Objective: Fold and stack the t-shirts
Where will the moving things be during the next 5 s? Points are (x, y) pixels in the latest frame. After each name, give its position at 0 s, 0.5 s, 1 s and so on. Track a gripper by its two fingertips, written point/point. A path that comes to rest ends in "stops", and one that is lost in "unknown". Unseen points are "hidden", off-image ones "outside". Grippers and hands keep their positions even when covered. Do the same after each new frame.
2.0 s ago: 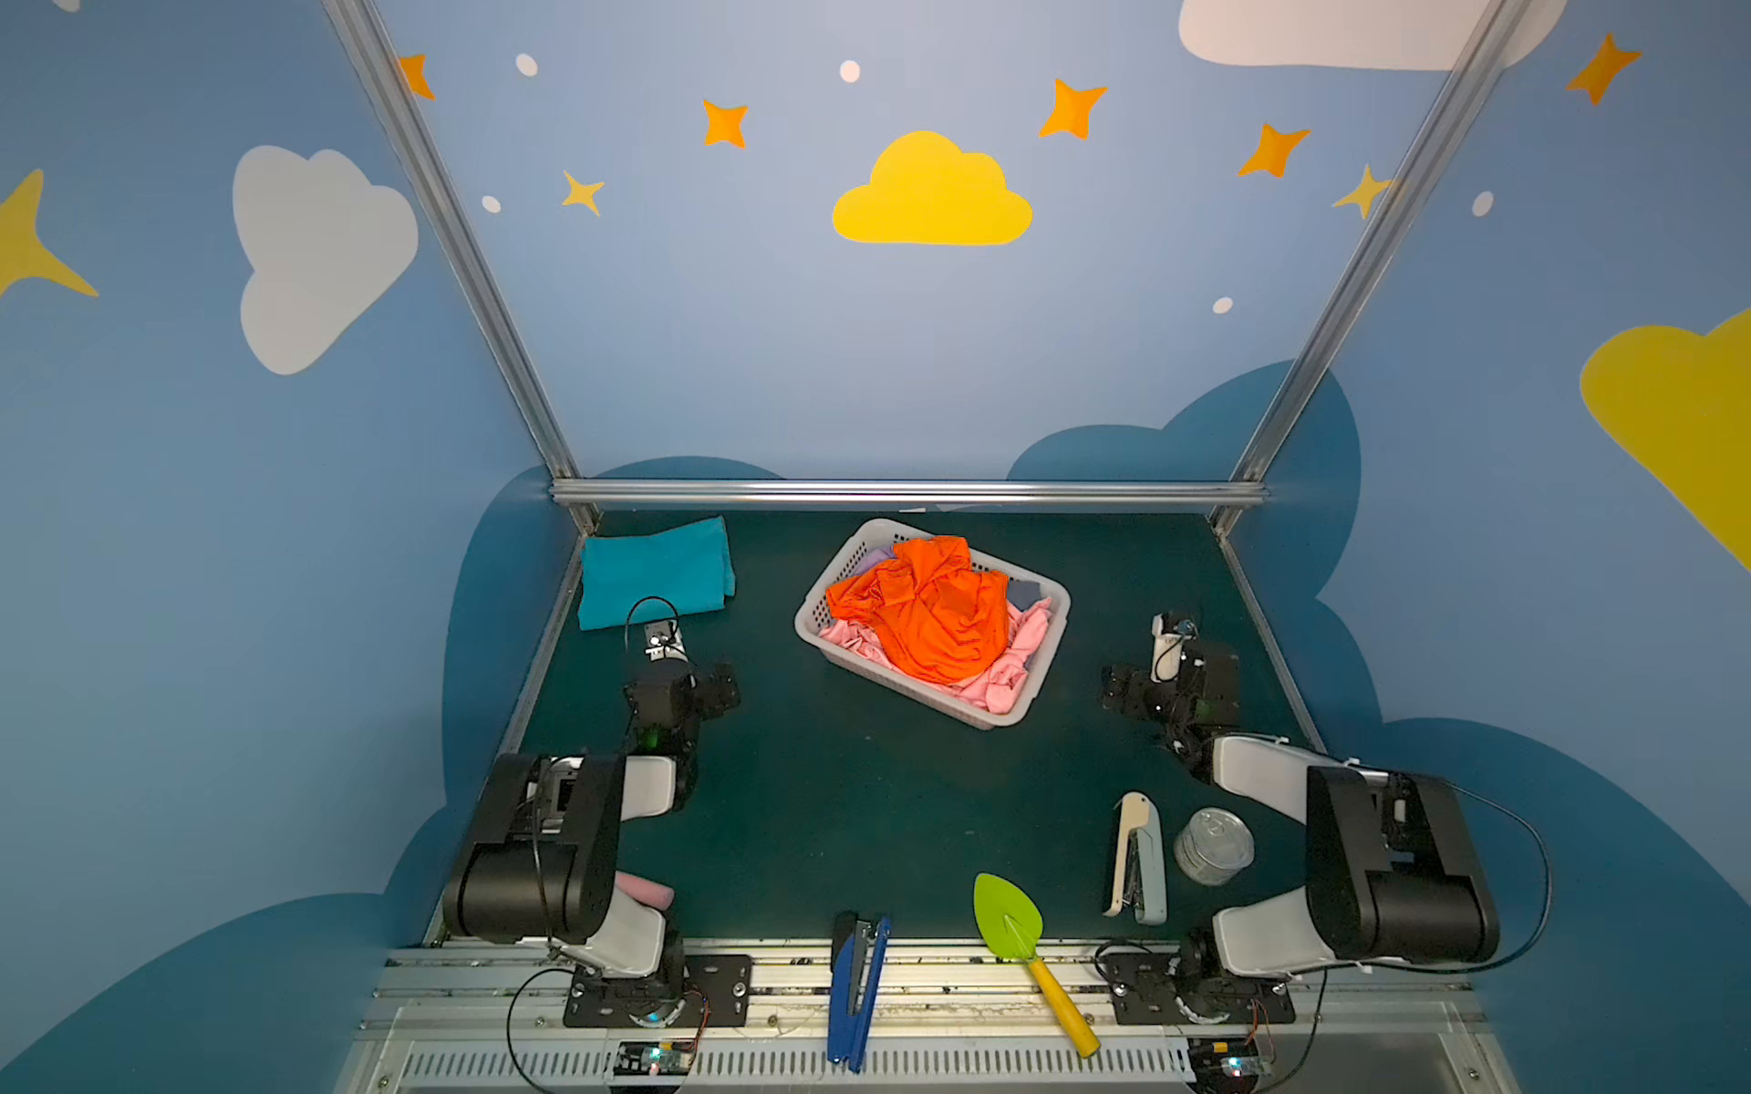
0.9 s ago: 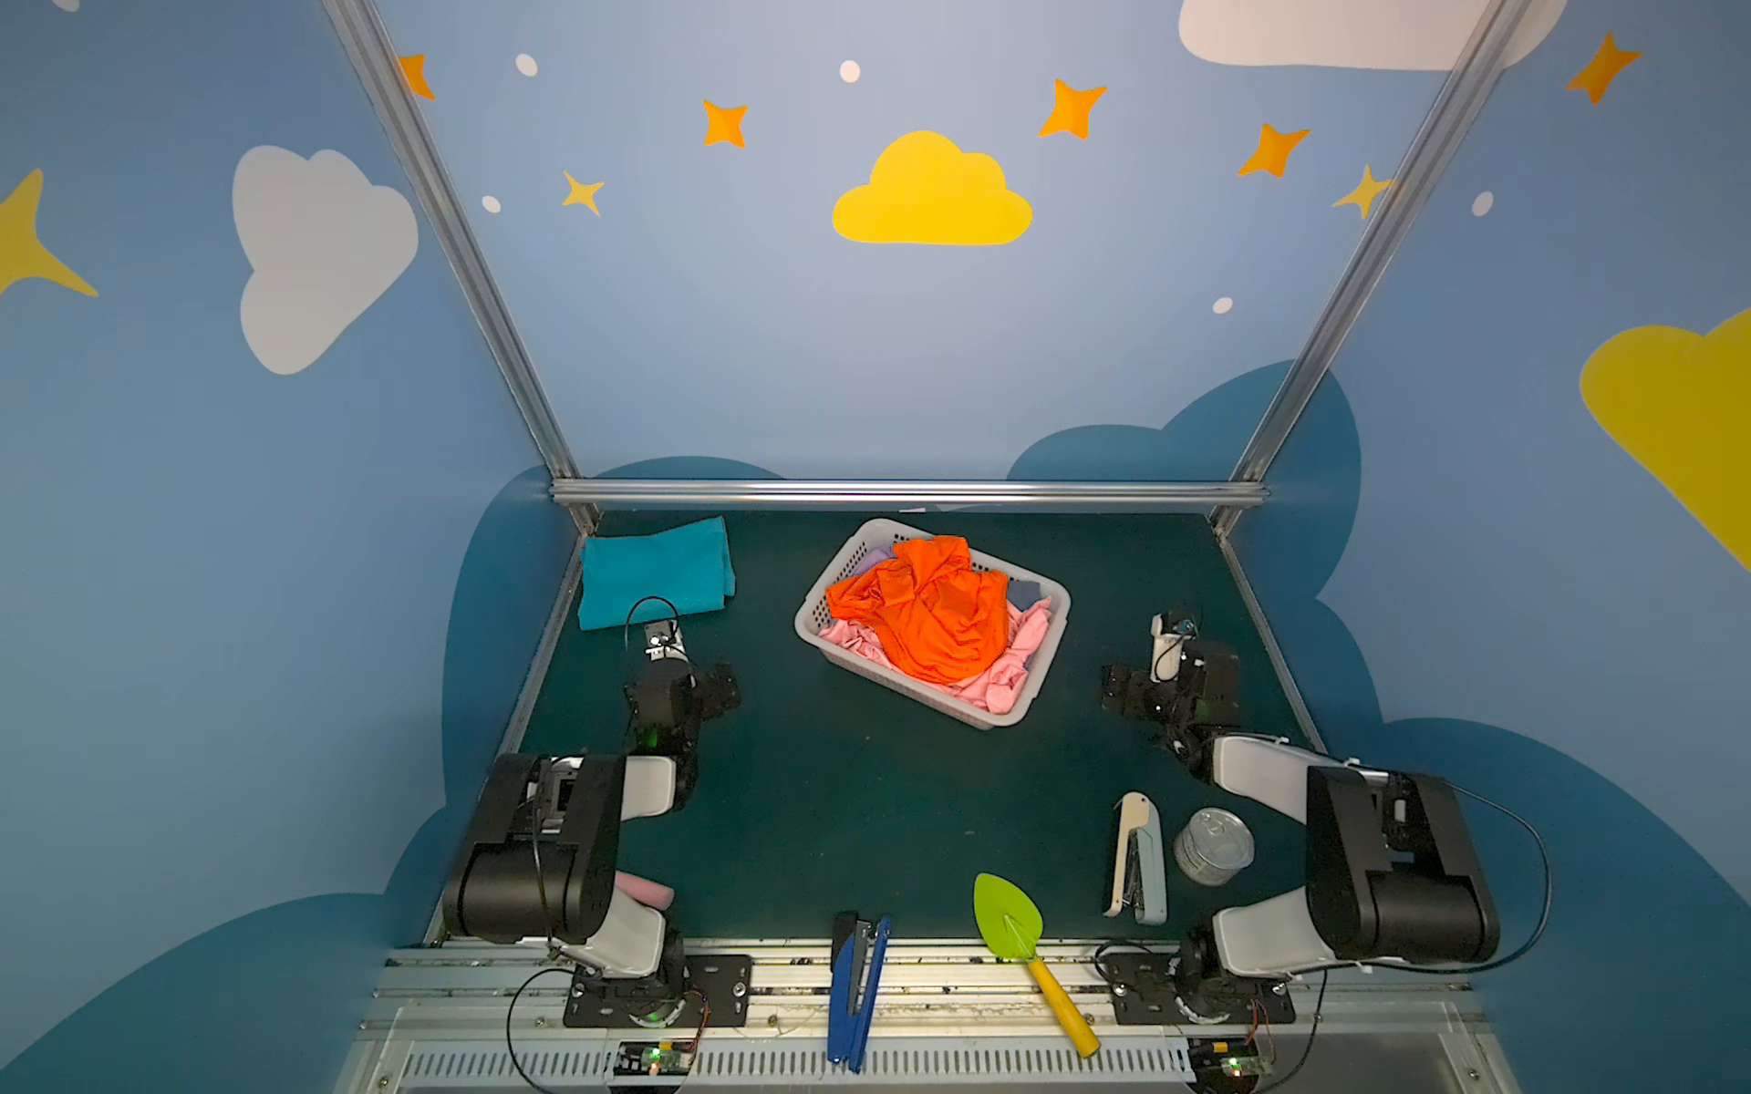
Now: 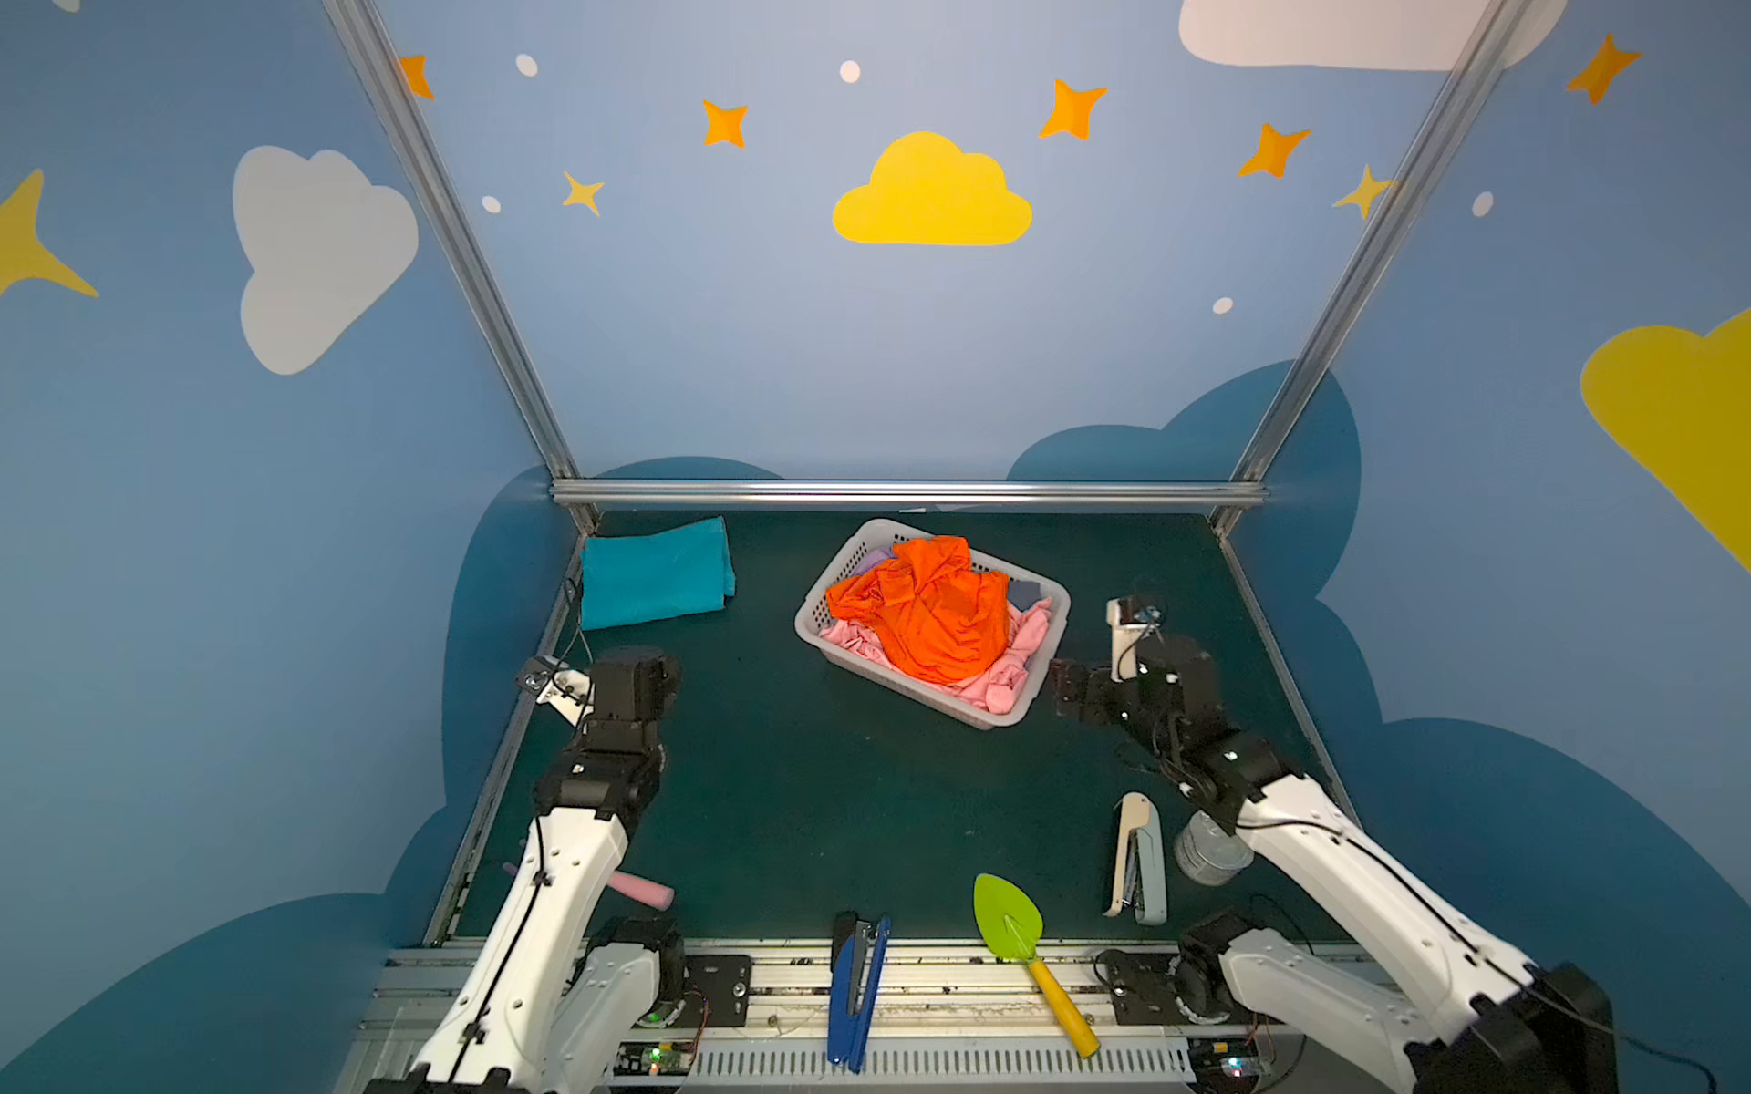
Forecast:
orange t-shirt: (925, 607) (925, 607) (937, 601) (1037, 571) (923, 571) (851, 733) (851, 733) (840, 730) stops
white laundry basket with clothes: (933, 624) (933, 624) (949, 613) (1043, 590) (1063, 588) (1064, 588) (1064, 588) (1064, 588) (1198, 621) (1212, 596) (1220, 580)
left gripper: (670, 662)/(673, 689) (755, 678)/(760, 701) (841, 654)/(849, 674) (962, 618)/(968, 637) (831, 590)/(836, 614) (793, 629)/(807, 654) (980, 645)/(980, 684) (933, 662)/(936, 689) stops
right gripper: (1053, 667)/(1045, 703) (955, 631)/(958, 664) (958, 601)/(962, 622) (1059, 463)/(1056, 474) (880, 469)/(878, 480) (958, 593)/(968, 629) (1042, 635)/(1053, 673) (1007, 621)/(1018, 640) (1097, 607)/(1108, 621) (1108, 585)/(1119, 599) (1108, 577)/(1119, 593)

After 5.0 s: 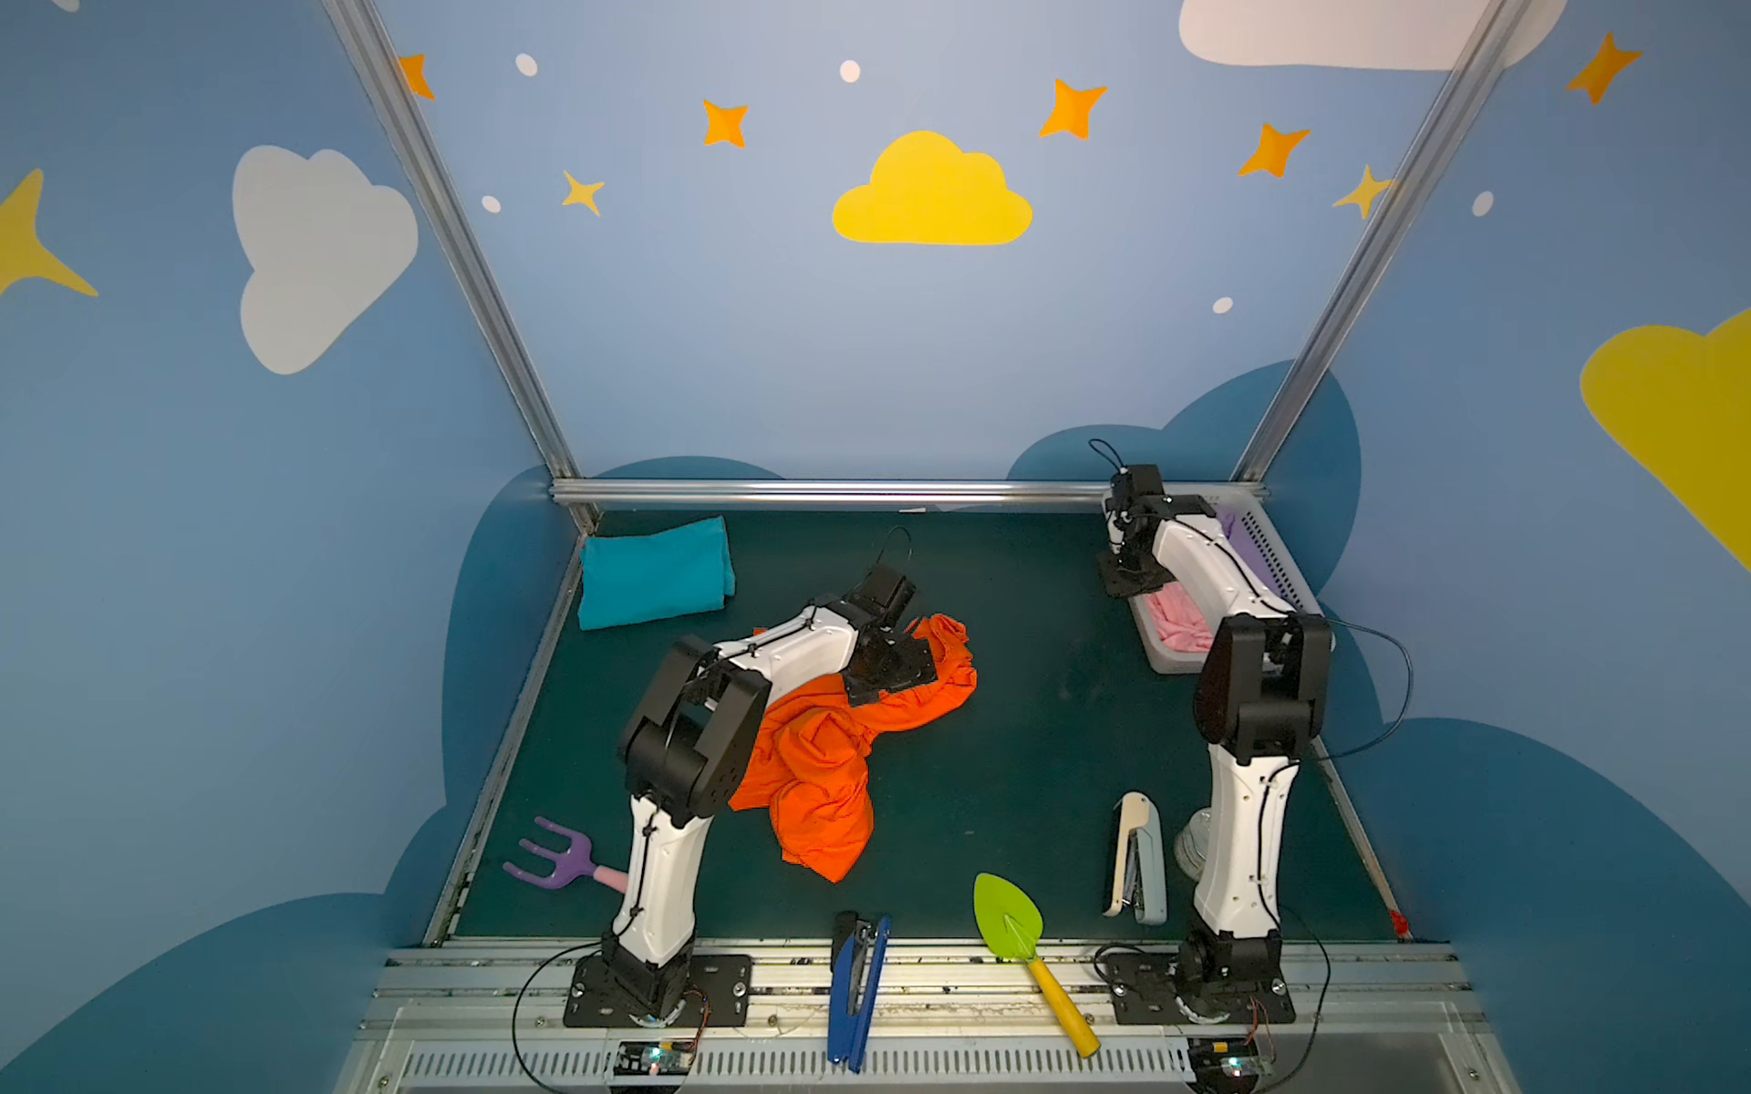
orange t-shirt: (835, 730) (835, 733) (835, 733) (835, 733) (843, 723) (871, 667) (880, 642) (856, 717) (856, 717) (860, 719) (877, 717)
left gripper: (930, 651)/(933, 681) (896, 662)/(903, 697) (826, 739)/(799, 768) (772, 777)/(744, 798) (760, 734)/(752, 743) (770, 613)/(768, 624) (755, 592)/(748, 612) (735, 686)/(721, 722) (854, 709)/(850, 737) (930, 735)/(922, 748) (930, 692)/(922, 701)
right gripper: (1108, 577)/(1119, 593) (1099, 563)/(1101, 600) (970, 659)/(983, 696) (855, 764)/(869, 791) (854, 745)/(862, 759) (954, 615)/(956, 628) (981, 582)/(989, 603) (901, 662)/(916, 703) (1028, 664)/(1034, 703) (1021, 681)/(1028, 719) (998, 695)/(1008, 731)

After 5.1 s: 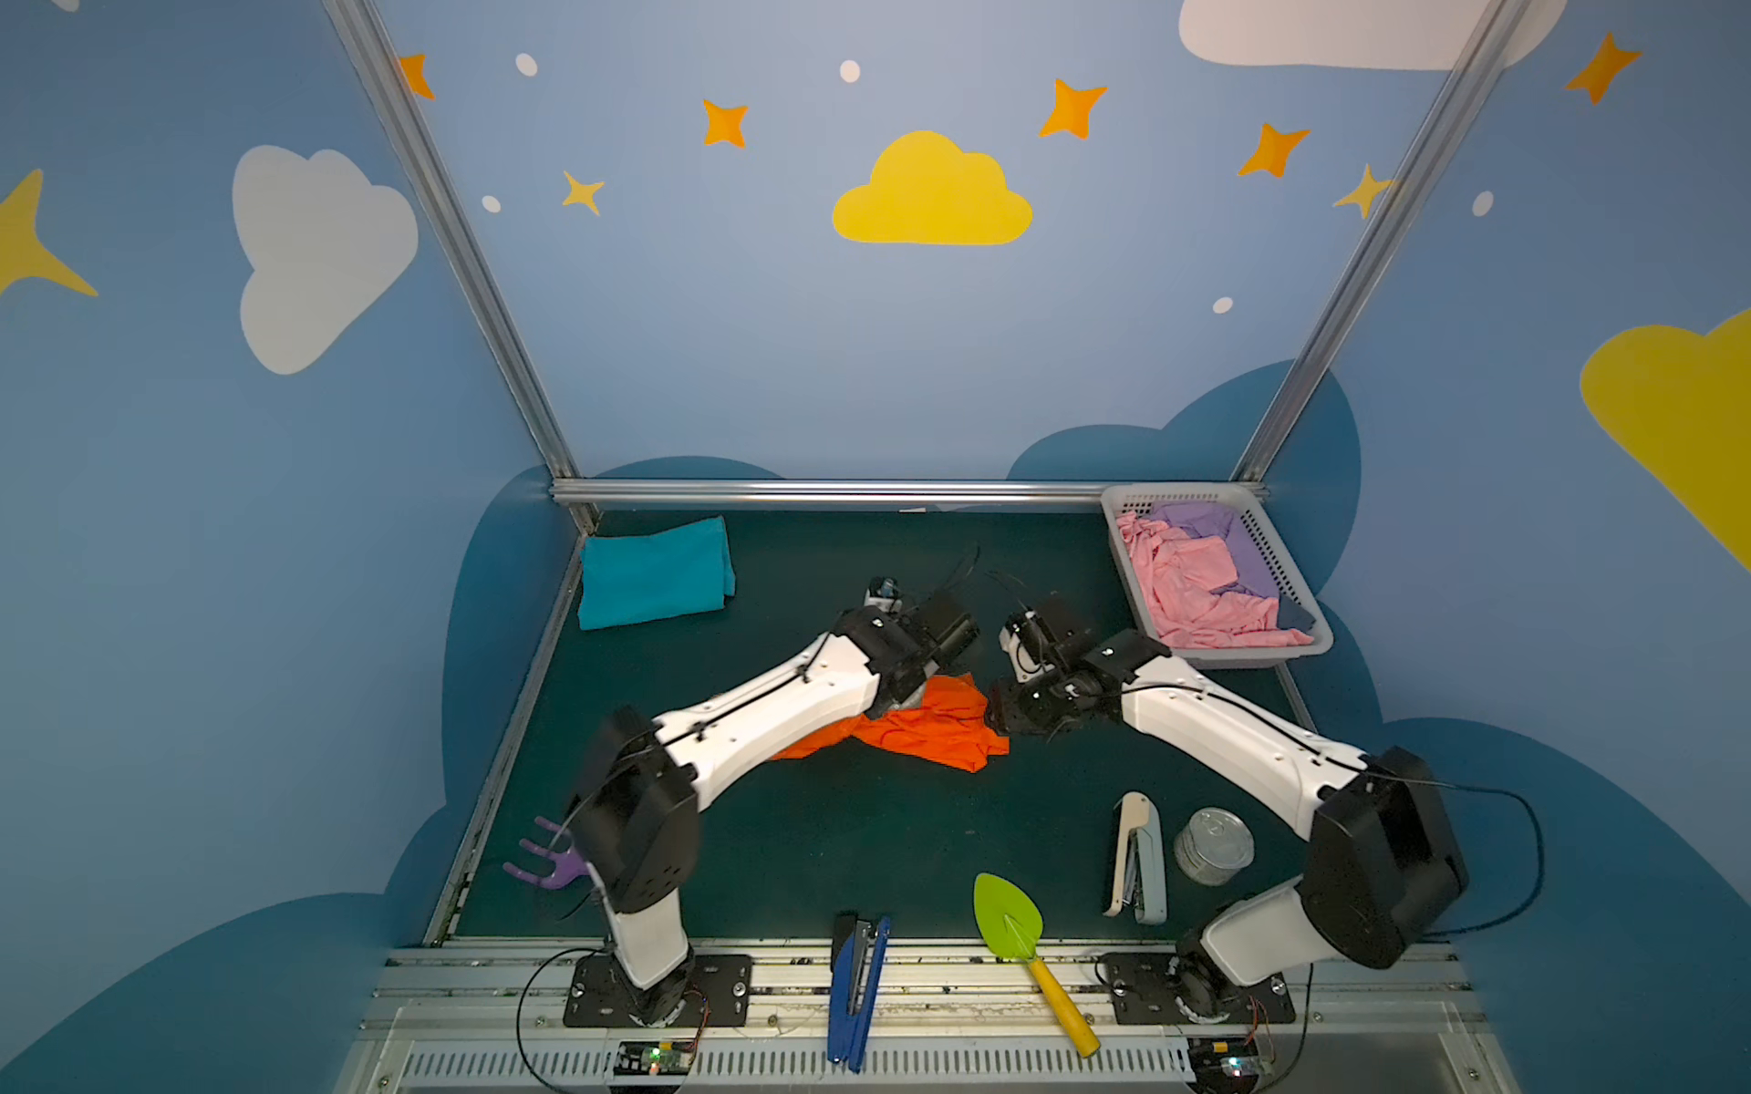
orange t-shirt: (881, 717) (848, 708) (849, 653) (861, 630) (812, 700) (777, 706) (831, 670) (791, 654) (855, 651) (908, 698) (929, 707)
left gripper: (930, 684)/(922, 692) (810, 665)/(802, 678) (754, 581)/(753, 593) (693, 500)/(698, 510) (696, 509)/(702, 518) (774, 503)/(780, 514) (754, 488)/(759, 499) (700, 476)/(706, 487) (691, 497)/(696, 507) (740, 531)/(744, 542) (779, 509)/(768, 536)
right gripper: (993, 697)/(1004, 733) (933, 708)/(947, 725) (994, 612)/(1000, 623) (1146, 507)/(1151, 517) (1141, 570)/(1155, 589) (881, 736)/(908, 777) (804, 759)/(829, 795) (897, 632)/(900, 643) (1025, 577)/(1025, 588) (1052, 573)/(1052, 584) (1050, 548)/(1052, 575)

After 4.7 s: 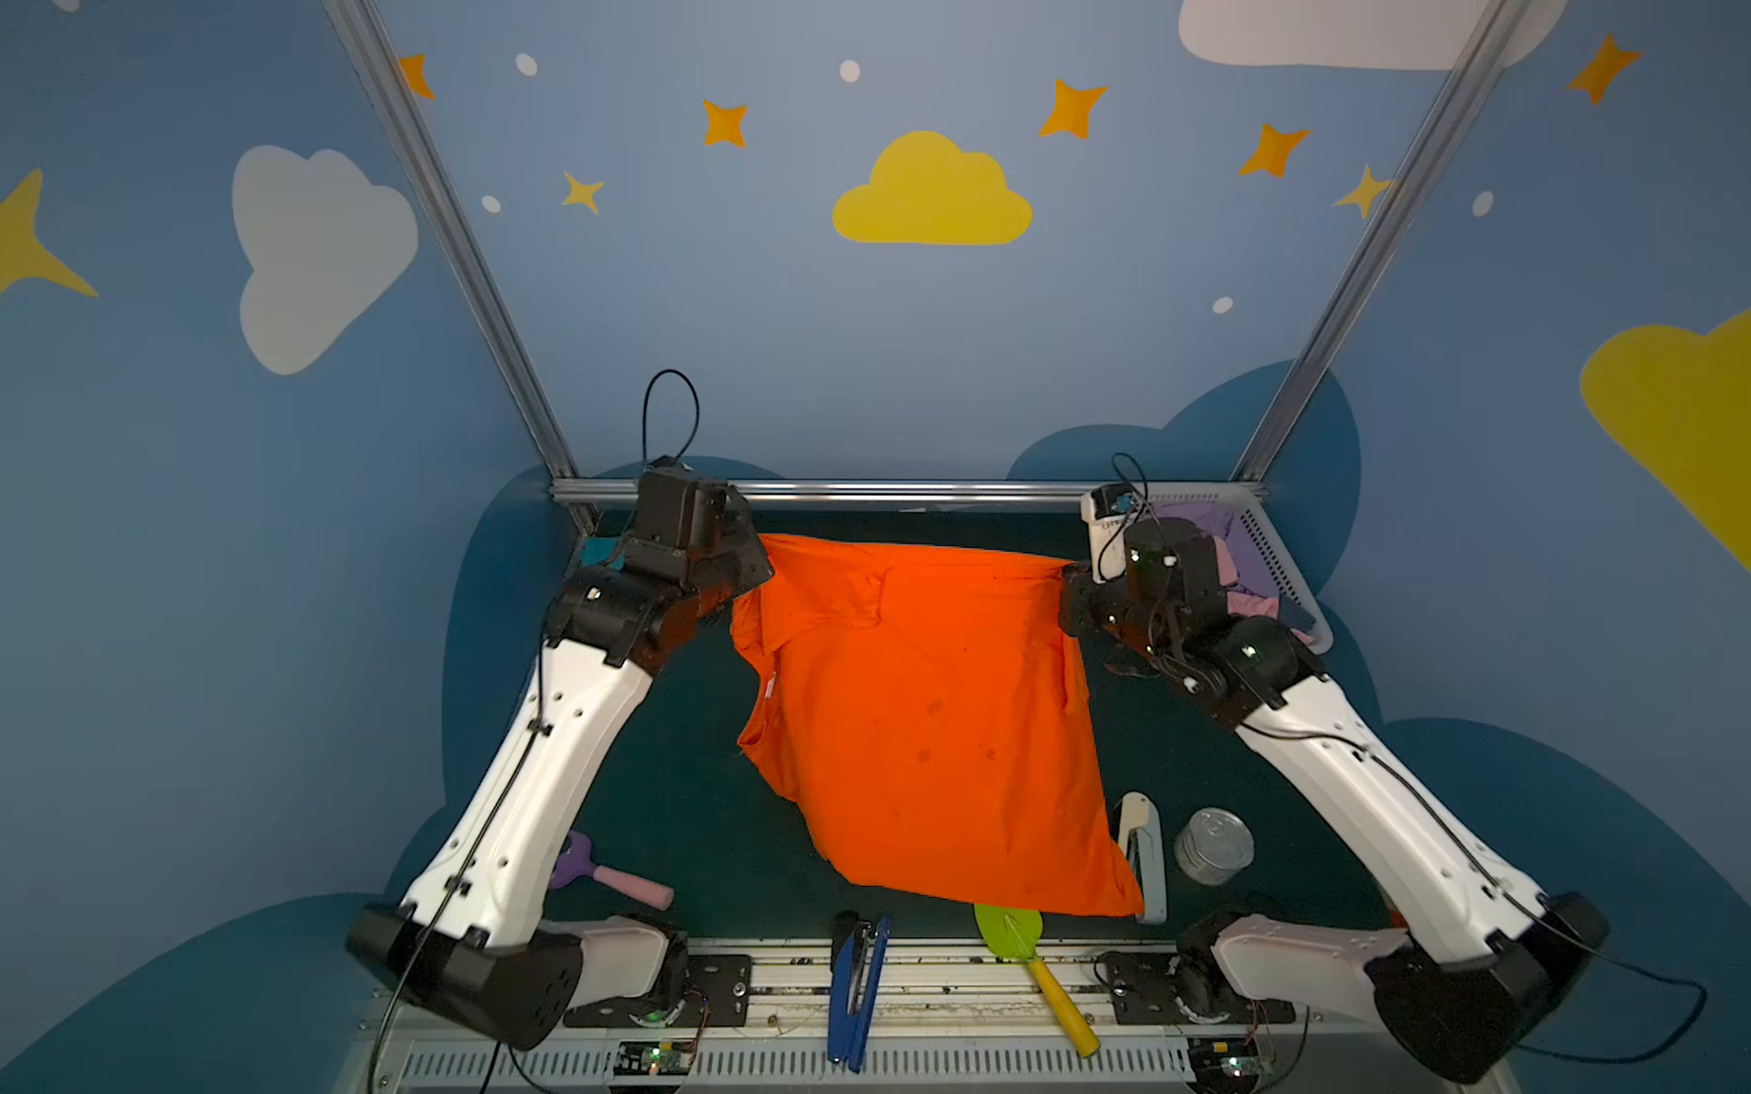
left gripper: (763, 547)/(766, 558) (788, 531)/(768, 562) (798, 666)/(767, 692) (811, 733)/(790, 748) (812, 707)/(798, 717) (793, 732)/(767, 749) (777, 765)/(745, 786) (770, 762)/(748, 776) (764, 753)/(748, 764) (761, 740)/(745, 751) (764, 721)/(734, 742)
right gripper: (1064, 572)/(1064, 583) (1036, 567)/(1040, 600) (1002, 673)/(1011, 706) (941, 732)/(956, 765) (862, 788)/(882, 813) (856, 769)/(870, 790) (859, 758)/(868, 778) (829, 806)/(841, 822) (821, 826)/(833, 838) (873, 823)/(890, 847) (911, 774)/(927, 801)

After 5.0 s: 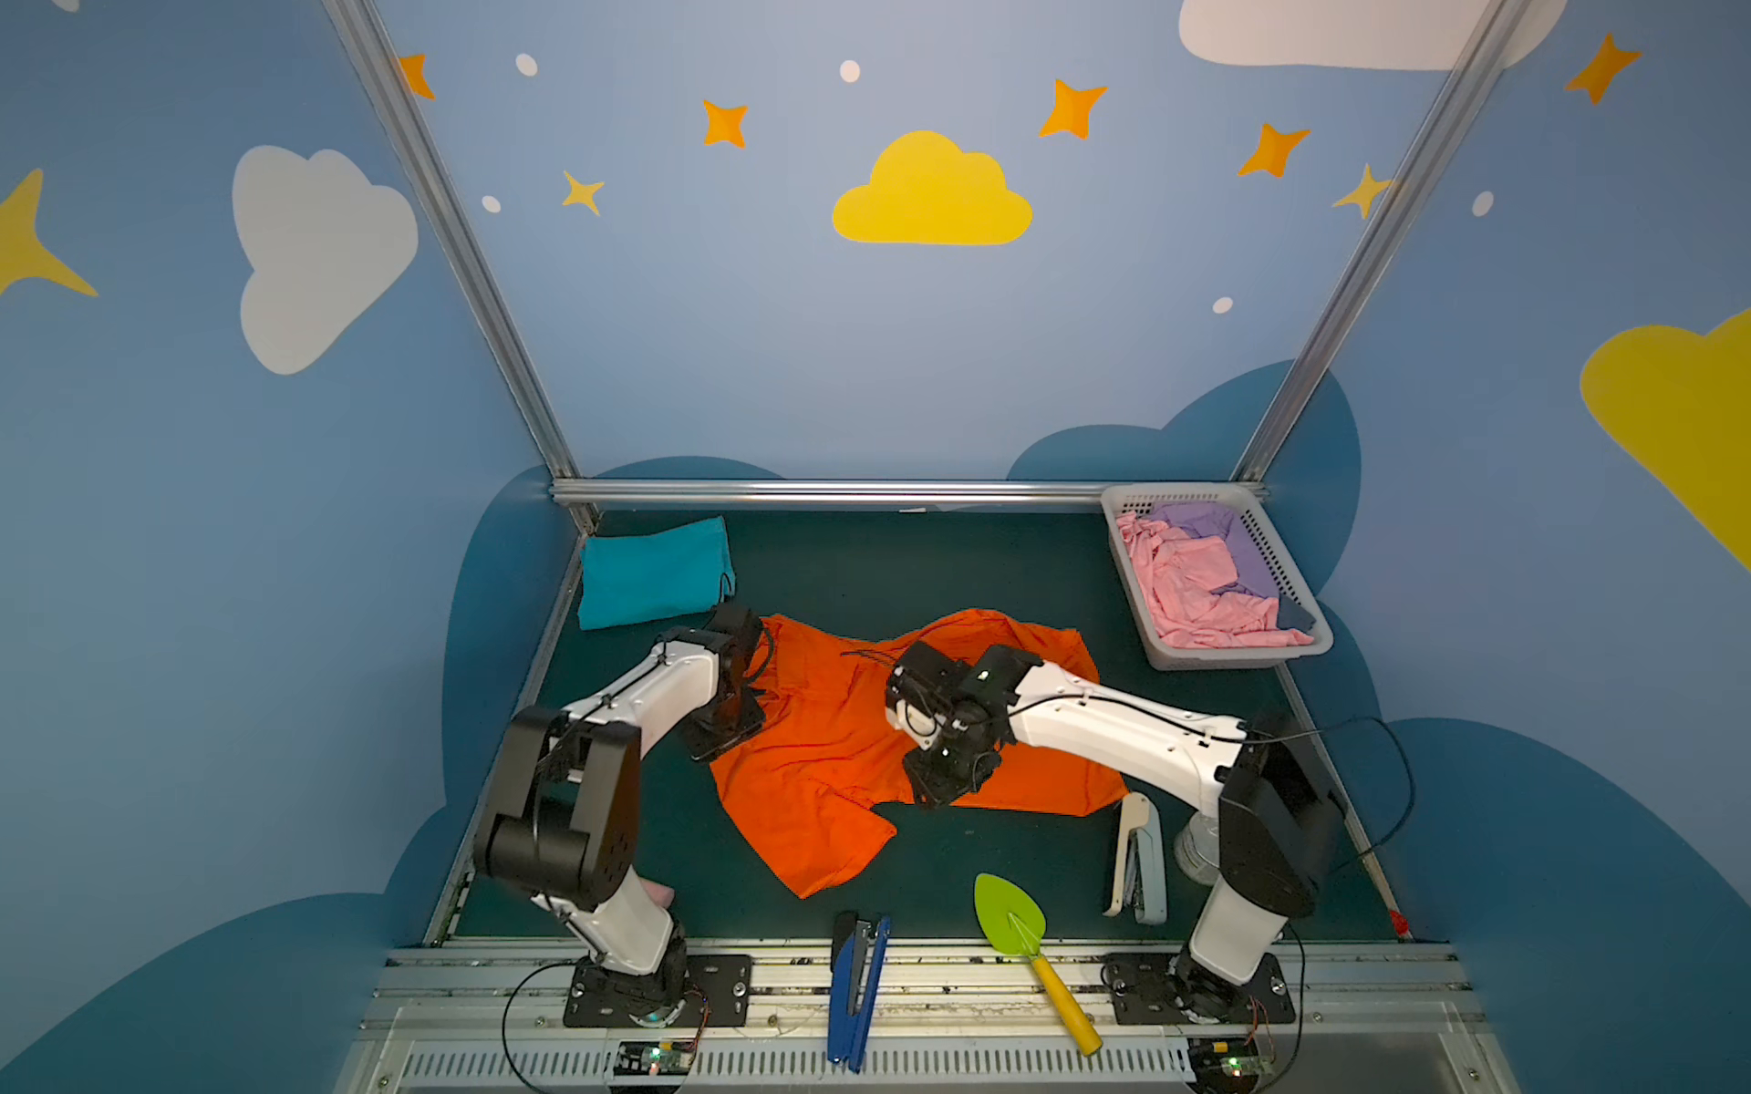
left gripper: (761, 725)/(731, 747) (818, 665)/(785, 681) (826, 656)/(813, 665) (805, 597)/(791, 607) (793, 553)/(775, 569) (791, 645)/(773, 663) (790, 677)/(774, 694) (799, 670)/(777, 688) (817, 640)/(788, 661) (837, 590)/(820, 603) (798, 552)/(785, 563)
right gripper: (908, 779)/(925, 807) (952, 695)/(952, 722) (963, 700)/(963, 722) (983, 682)/(983, 701) (1000, 655)/(1000, 673) (999, 613)/(1004, 628) (1034, 579)/(1041, 588) (1036, 581)/(1041, 600) (1031, 614)/(1036, 644) (1032, 602)/(1040, 619) (1047, 565)/(1055, 574)

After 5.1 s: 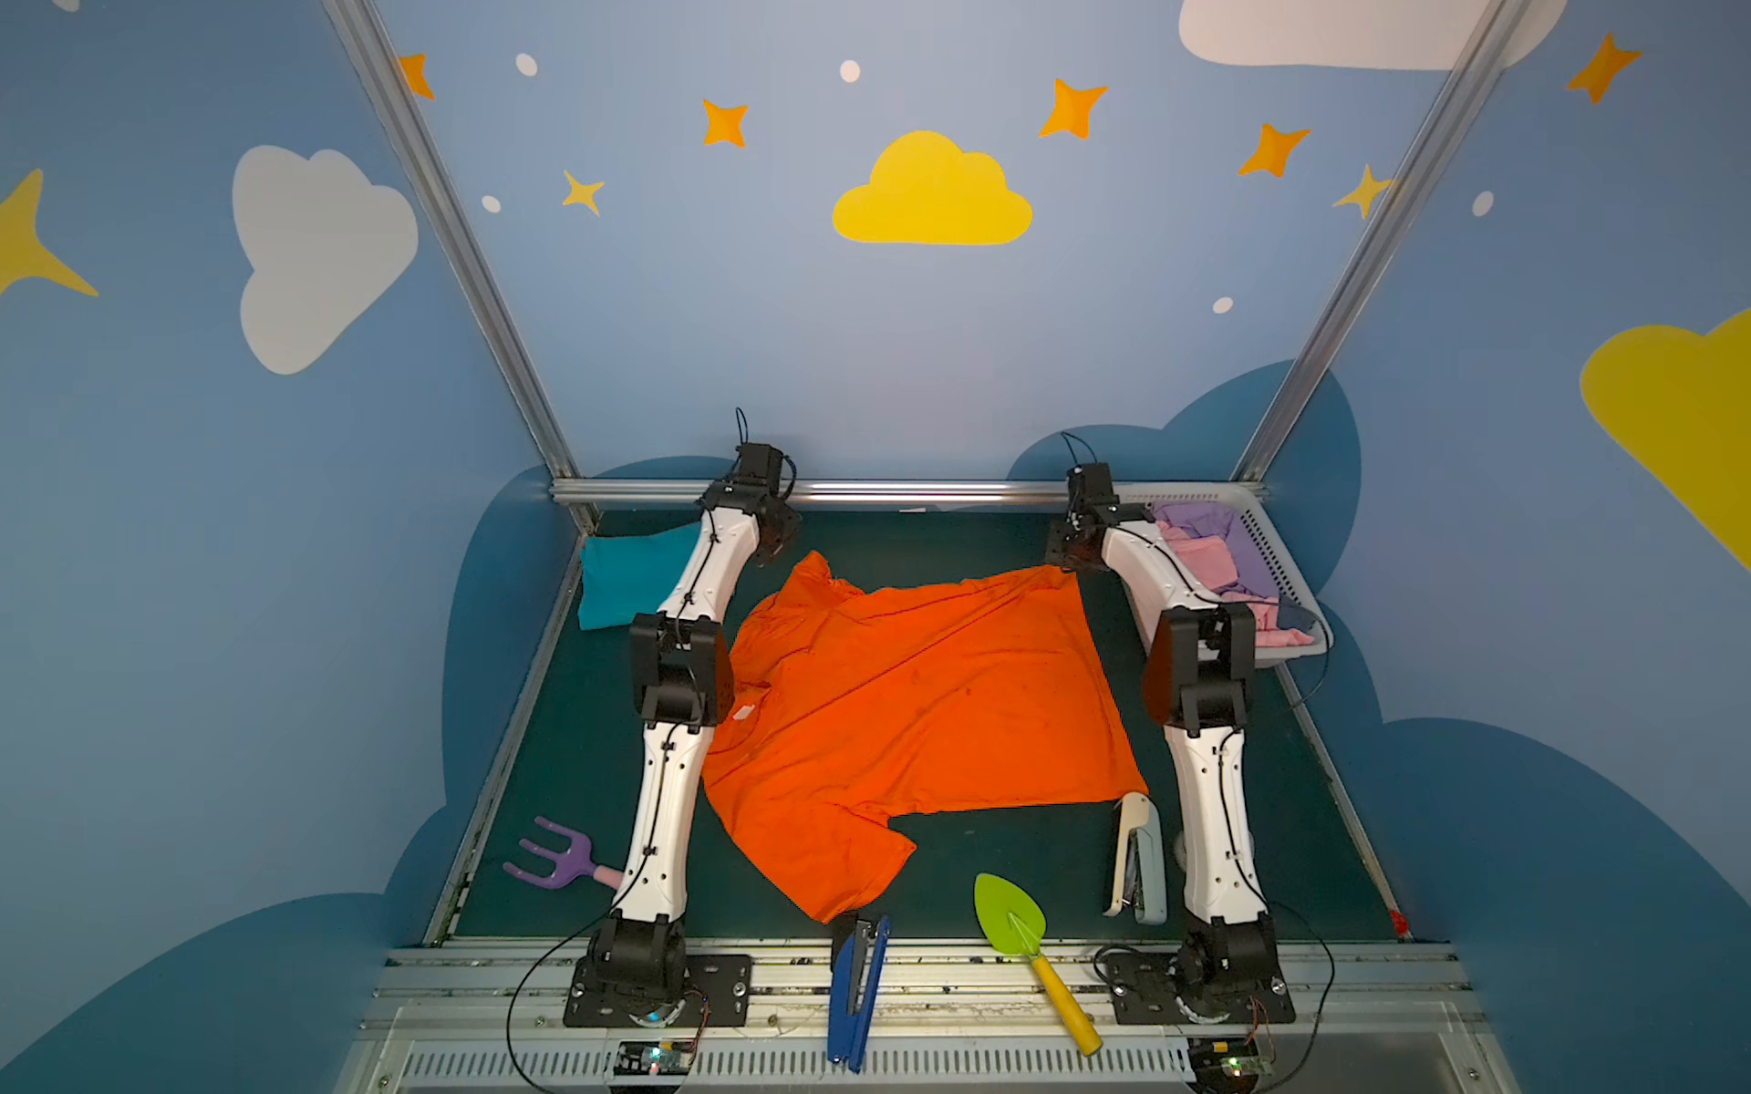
left gripper: (788, 544)/(774, 555) (825, 540)/(800, 560) (837, 564)/(824, 575) (825, 539)/(814, 550) (815, 524)/(803, 534) (813, 533)/(796, 555) (851, 539)/(829, 555) (854, 542)/(832, 555) (840, 545)/(822, 557) (828, 542)/(815, 553) (819, 521)/(808, 532)
right gripper: (1051, 558)/(1059, 566) (1045, 554)/(1052, 577) (1032, 627)/(1037, 645) (1036, 695)/(1045, 708) (1067, 724)/(1078, 739) (1086, 681)/(1100, 703) (1029, 577)/(1040, 596) (1029, 580)/(1040, 596) (1031, 570)/(1040, 583) stops

